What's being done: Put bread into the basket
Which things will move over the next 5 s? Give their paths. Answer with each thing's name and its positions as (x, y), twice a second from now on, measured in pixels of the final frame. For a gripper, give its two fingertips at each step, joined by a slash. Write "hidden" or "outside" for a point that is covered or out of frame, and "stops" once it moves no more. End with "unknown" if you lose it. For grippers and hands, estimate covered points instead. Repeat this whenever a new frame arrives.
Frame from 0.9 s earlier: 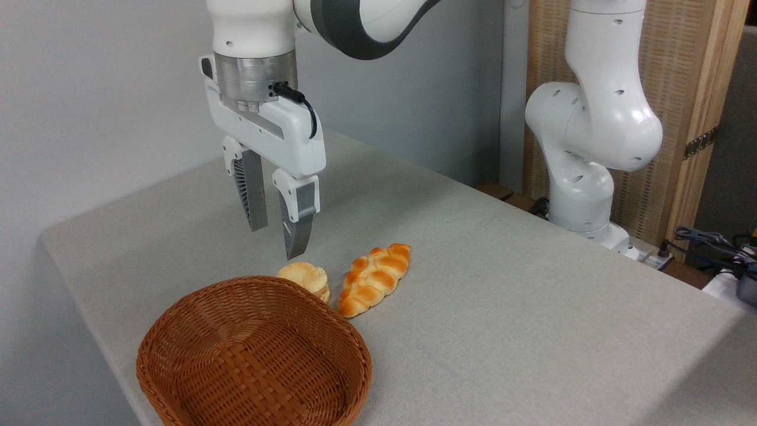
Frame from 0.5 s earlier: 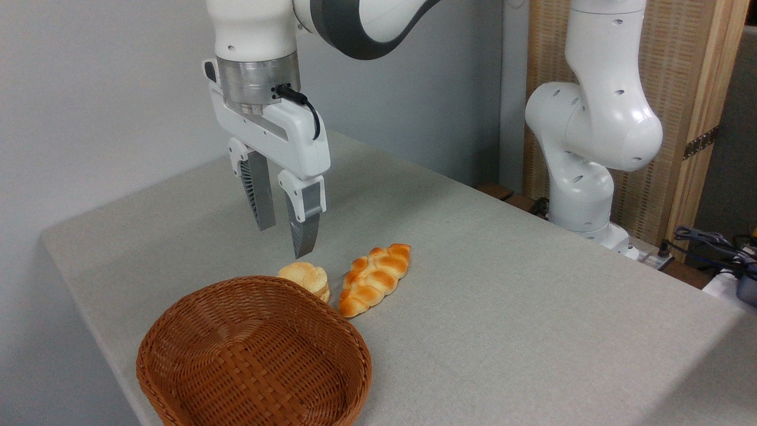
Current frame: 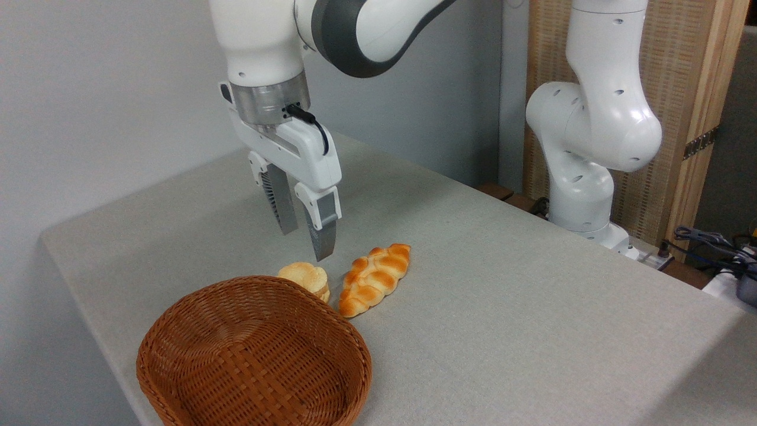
round pale bread bun: (303, 285) (303, 285) (303, 285) (302, 285) (302, 285) (301, 280) (298, 266) (283, 256) (250, 272) (230, 289) (234, 311)
robot gripper: (290, 232)/(324, 258) (304, 245)/(335, 271) (298, 257)/(329, 284) (294, 263)/(326, 288) (291, 270)/(322, 292) (289, 268)/(318, 288) (289, 253)/(312, 270) (275, 241)/(296, 257) (243, 254)/(268, 275) (221, 265)/(252, 290) (214, 264)/(251, 293)

